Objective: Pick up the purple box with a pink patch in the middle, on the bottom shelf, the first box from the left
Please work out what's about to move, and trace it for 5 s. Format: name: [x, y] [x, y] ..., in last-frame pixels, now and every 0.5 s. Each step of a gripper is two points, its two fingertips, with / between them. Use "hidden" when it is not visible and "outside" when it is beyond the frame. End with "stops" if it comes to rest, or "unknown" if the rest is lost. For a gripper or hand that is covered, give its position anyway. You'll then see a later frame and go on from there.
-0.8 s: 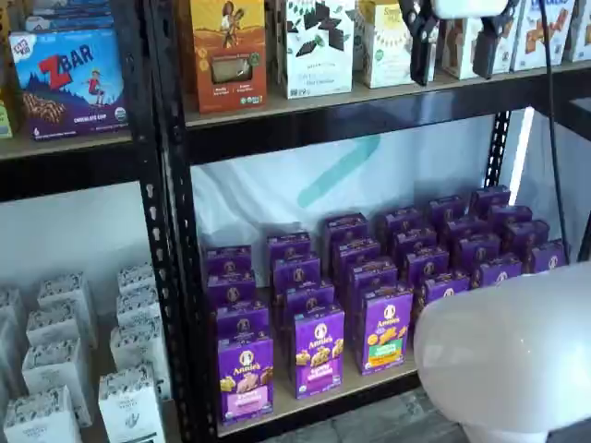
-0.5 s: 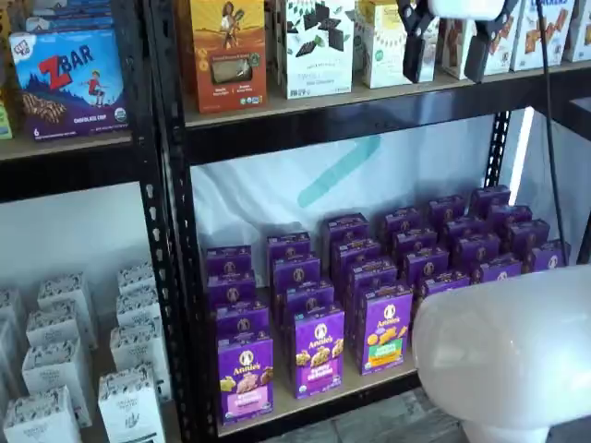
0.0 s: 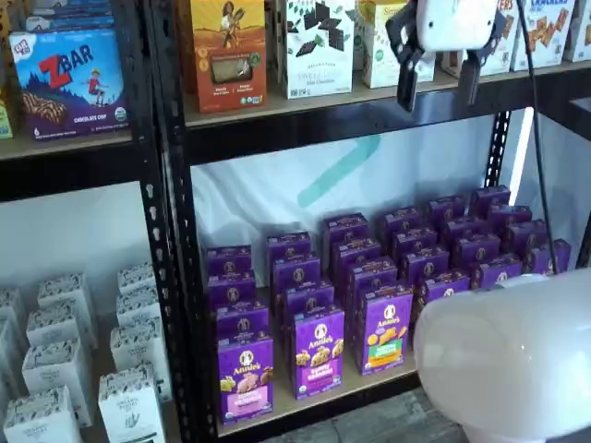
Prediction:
white gripper with black fingers: [407, 111]/[468, 104] [391, 144]/[450, 136] [372, 178]/[428, 169] [353, 209]/[406, 200] [339, 236]/[392, 224] [329, 259]/[382, 247] [321, 274]/[372, 264] [314, 287]/[365, 277] [309, 304]/[359, 293] [304, 313]/[354, 302] [301, 314]/[351, 302]

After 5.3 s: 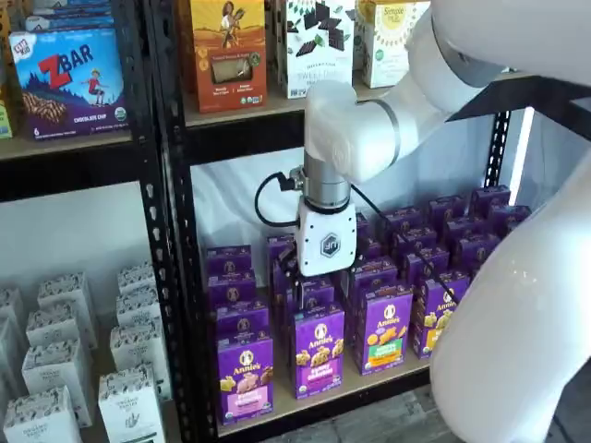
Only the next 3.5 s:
white gripper with black fingers: [301, 312]/[351, 300] [297, 315]/[345, 303] [292, 316]/[339, 306] [287, 315]/[332, 306] [282, 315]/[326, 305] [272, 318]/[313, 309] [269, 326]/[309, 317] [267, 332]/[307, 323]

